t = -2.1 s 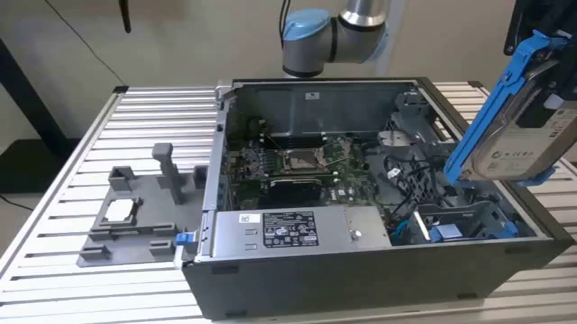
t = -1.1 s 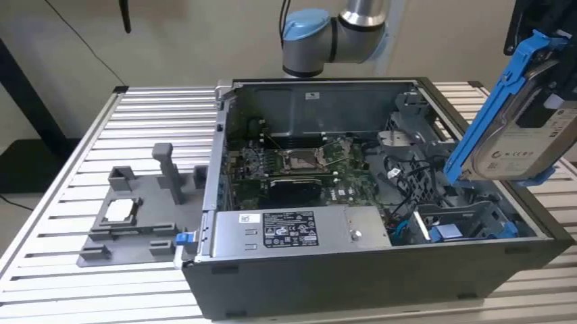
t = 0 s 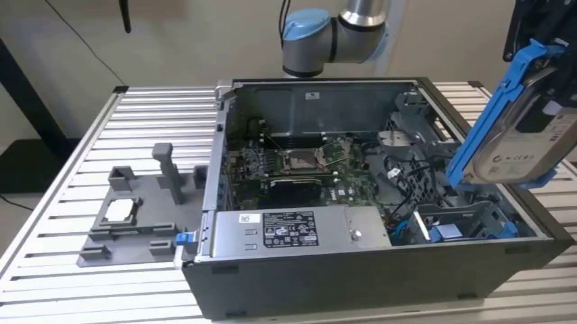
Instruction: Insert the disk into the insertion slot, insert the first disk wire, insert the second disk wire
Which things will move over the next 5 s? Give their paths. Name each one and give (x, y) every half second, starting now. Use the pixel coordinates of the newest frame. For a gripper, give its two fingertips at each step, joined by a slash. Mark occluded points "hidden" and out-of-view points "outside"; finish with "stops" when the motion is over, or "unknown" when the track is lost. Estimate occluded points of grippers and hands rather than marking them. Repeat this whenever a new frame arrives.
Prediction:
hard disk in blue caddy: (533, 123) (531, 126) (528, 129) (526, 132) (524, 135) (521, 137) (519, 138) (517, 138) stops
gripper: (510, 115)/(526, 129) (509, 118)/(524, 132) (506, 121)/(521, 135) (503, 125)/(518, 140) (500, 128)/(514, 143) (496, 131)/(510, 145) (494, 132)/(507, 146) (492, 133)/(505, 147) stops

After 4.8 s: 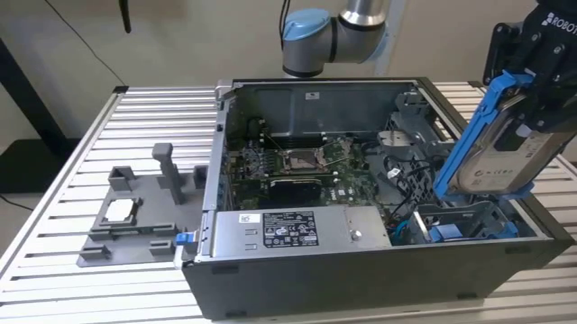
hard disk in blue caddy: (515, 140) (513, 139) (511, 139) (510, 139) (508, 140) (506, 143) (504, 147) (501, 150) (500, 153) (499, 155) (497, 157)
gripper: (490, 134)/(503, 148) (487, 134)/(500, 148) (485, 133)/(498, 147) (484, 133)/(496, 147) (483, 134)/(495, 147) (481, 136)/(493, 150) (479, 141)/(491, 154) (477, 144)/(488, 158) (475, 147)/(486, 160) stops

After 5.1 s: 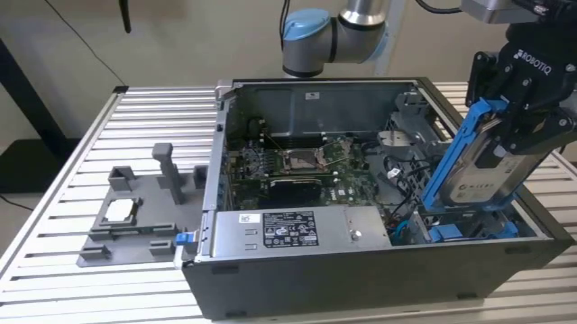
hard disk in blue caddy: (497, 157) (495, 160) (494, 163) (493, 166) (491, 169) (490, 171) (487, 175) (482, 182) (471, 200) (460, 219) (450, 237)
gripper: (472, 151)/(484, 164) (471, 154)/(482, 167) (470, 157)/(481, 171) (469, 160)/(480, 174) (468, 162)/(479, 176) (467, 165)/(477, 179) (466, 168)/(476, 182) (463, 172)/(473, 186) (460, 177)/(469, 191) (457, 181)/(467, 195) (456, 179)/(468, 197)

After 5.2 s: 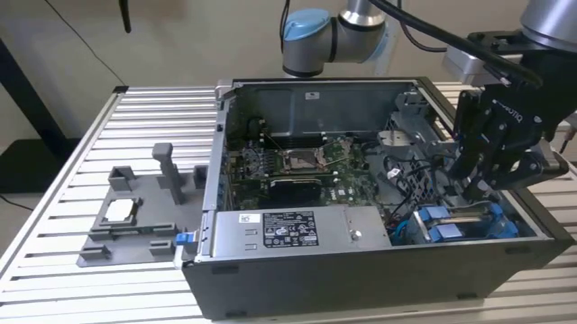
gripper: (456, 178)/(469, 196) (458, 174)/(471, 192) (461, 169)/(473, 188) (463, 162)/(475, 181) (473, 159)/(486, 178) (478, 157)/(492, 175) (477, 158)/(488, 171) (479, 161)/(484, 167) (481, 166)/(487, 172) (481, 172)/(487, 177) (476, 173)/(482, 178)

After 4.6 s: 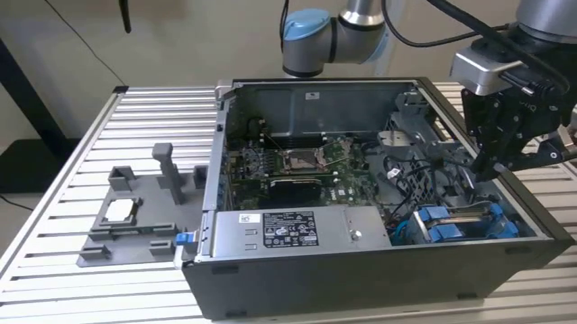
gripper: (480, 172)/(486, 177) (476, 173)/(481, 178) (474, 175)/(480, 181) (472, 177)/(477, 182) (472, 177)/(476, 183) (473, 176)/(477, 181) (472, 176)/(477, 182) (475, 182)/(479, 188) stops

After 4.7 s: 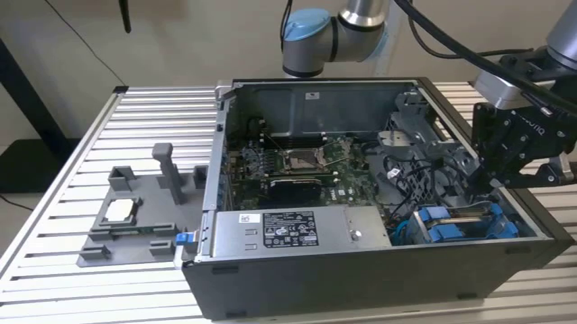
gripper: (475, 185)/(480, 191) (474, 187)/(479, 192) (473, 189)/(477, 195) (472, 192)/(476, 198) (473, 195)/(477, 201) (475, 197)/(479, 203) (475, 199)/(479, 205) (475, 201)/(479, 206) stops

